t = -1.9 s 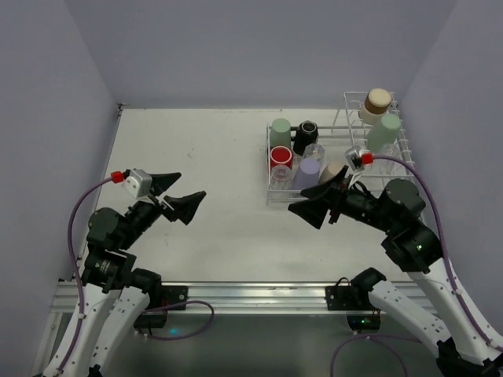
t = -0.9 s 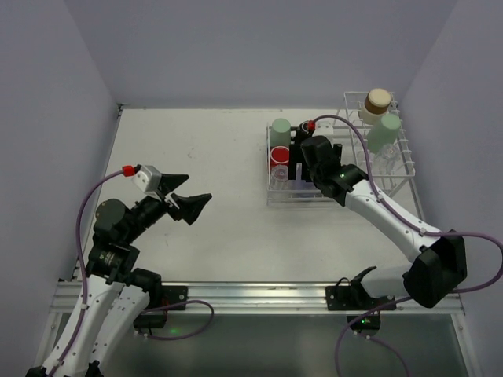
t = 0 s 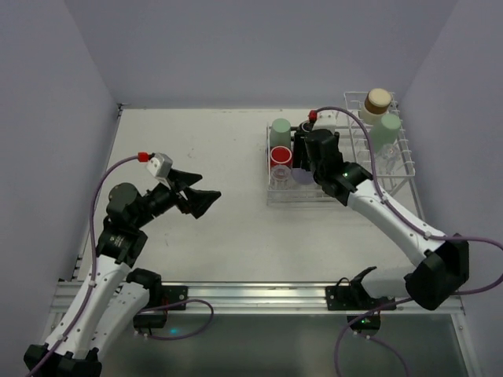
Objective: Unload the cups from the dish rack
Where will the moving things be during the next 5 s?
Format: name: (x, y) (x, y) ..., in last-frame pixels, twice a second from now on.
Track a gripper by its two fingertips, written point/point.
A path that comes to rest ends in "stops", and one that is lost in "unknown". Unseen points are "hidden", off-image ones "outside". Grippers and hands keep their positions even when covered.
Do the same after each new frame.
lavender plastic cup: (304, 168) (260, 169) (229, 185) (202, 145) (167, 140) (154, 160) stops
robot's left gripper: (202, 176)/(219, 192) (220, 187)/(225, 198) (221, 186)/(221, 191) (204, 145)/(205, 145) (174, 141)/(175, 141) (165, 161)/(166, 161) (152, 159)/(171, 158) (163, 133)/(192, 134) (193, 185)/(214, 195) stops
robot's right gripper: (299, 152)/(319, 152) (270, 159)/(282, 154) (240, 175)/(246, 171) (240, 185)/(252, 182) (254, 214)/(272, 205) (260, 223)/(278, 212) (261, 218)/(281, 207) (269, 166)/(291, 162) (263, 129)/(289, 129) (268, 124)/(291, 125) (272, 124)/(290, 125)

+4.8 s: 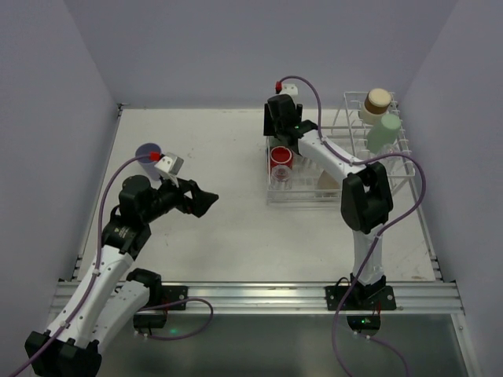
green plastic cup: (281, 135) (263, 146) (243, 161) (210, 147) (177, 132) (151, 134) (146, 141) (147, 149) (148, 155) stops
robot's left gripper: (197, 184)/(217, 195) (199, 179)/(218, 188) (216, 181)/(224, 186) (218, 177)/(219, 178) (188, 122)/(189, 122) (147, 137)/(149, 137) (155, 142)/(156, 141) (156, 147)/(160, 147) (146, 140)/(169, 138) (194, 156)/(214, 163) (197, 181)/(216, 191)
robot's right gripper: (272, 126)/(289, 126) (274, 109)/(294, 110) (250, 152)/(262, 150) (235, 164)/(241, 165) (250, 186)/(267, 180) (271, 204)/(293, 195) (269, 205)/(291, 196) (269, 204)/(291, 196) (270, 205)/(292, 197) (282, 191)/(298, 188) (274, 182)/(295, 176)

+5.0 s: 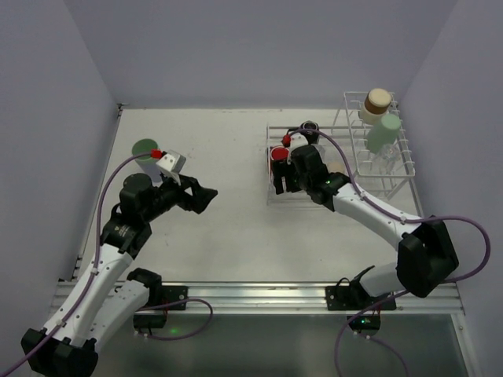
clear tumbler: (281, 177) (281, 177) (285, 175) (278, 170) (253, 177) (230, 165) hidden (187, 163) stops
robot's left gripper: (197, 180)/(216, 191) (199, 181)/(217, 192) (200, 182)/(219, 193) (217, 179)/(230, 188) (235, 182)/(240, 189) (237, 182)/(237, 182) (213, 154)/(213, 154) (194, 164)/(194, 164) (190, 161)/(203, 163) (196, 135)/(222, 140) (197, 186)/(218, 199)
robot's right gripper: (275, 183)/(295, 177) (272, 183)/(293, 174) (276, 177)/(294, 171) (281, 162)/(299, 159) (248, 178)/(258, 176) (241, 179)/(248, 178) (255, 196)/(272, 193) (260, 203)/(279, 197) (261, 204)/(280, 198) (286, 166)/(300, 166) (294, 145)/(314, 147)

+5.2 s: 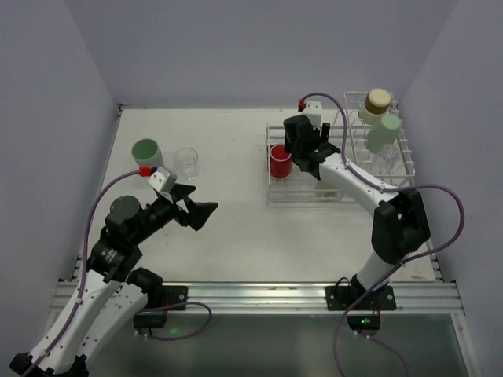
clear tumbler: hidden (313, 157) (313, 157) (313, 157) hidden (266, 164) (253, 176) (233, 165) (208, 152) (190, 152) (186, 156)
robot's left gripper: (196, 188)/(217, 203) (204, 193)/(223, 212) (204, 192)/(224, 210) (203, 192)/(223, 209) (207, 192)/(226, 208) (234, 184)/(245, 195) (251, 182)/(257, 189) (240, 173)/(241, 173) (208, 150)/(210, 150) (194, 151)/(195, 151) (193, 159)/(194, 159)
robot's right gripper: (296, 141)/(318, 143) (306, 143)/(328, 146) (302, 145)/(324, 150) (303, 148)/(321, 151) (302, 136)/(322, 139) (278, 143)/(294, 143) (256, 172)/(264, 171) (256, 180)/(265, 179) (266, 192)/(282, 188) (268, 194)/(286, 189) (269, 193)/(288, 188)

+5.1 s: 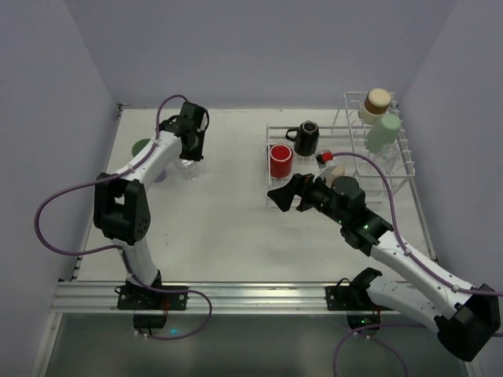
red mug: (281, 160) (281, 160) (281, 160) (281, 160) (281, 158) (284, 160) (289, 155) (278, 154) (256, 165) (240, 165) (229, 155)
robot's left gripper: (191, 159)/(195, 159) (181, 149)/(204, 152) (194, 165)/(214, 174) (199, 178)/(217, 189) (199, 179)/(217, 189) (199, 179)/(218, 190) (207, 180)/(223, 190) (240, 186)/(248, 196) (244, 176)/(250, 185) (240, 179)/(240, 180) (235, 155)/(236, 156)
robot's right gripper: (269, 192)/(288, 188) (274, 185)/(297, 182) (283, 167)/(307, 161) (274, 167)/(295, 154) (271, 161)/(291, 148) (272, 158)/(289, 147) (285, 156)/(307, 148) (270, 162)/(289, 156) (255, 175)/(264, 173) (252, 176)/(257, 175) (269, 181)/(285, 176)

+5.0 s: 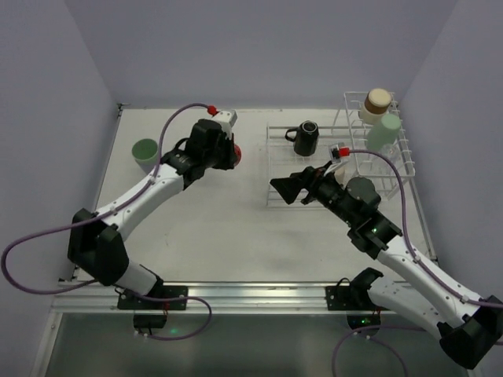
black mug: (305, 138) (305, 138) (305, 138) (305, 138) hidden (305, 138) (305, 138) (299, 140) (286, 146) (277, 154) (254, 173)
robot's left gripper: (235, 157)/(236, 158) (240, 159)/(241, 159) (231, 158)/(243, 163) (219, 131)/(243, 139) (204, 183)/(224, 198) (204, 191)/(223, 207) (205, 191)/(224, 207) (204, 190)/(223, 205) (211, 188)/(229, 201) (236, 182)/(248, 192) (251, 180)/(257, 189)
robot's right gripper: (272, 181)/(290, 175) (282, 190)/(301, 182) (283, 190)/(305, 185) (282, 160)/(307, 159) (286, 138)/(313, 137) (294, 132)/(320, 132) (296, 133)/(321, 132) (293, 134)/(315, 133) (282, 131)/(306, 130) (277, 151)/(294, 153) (257, 169)/(266, 170)

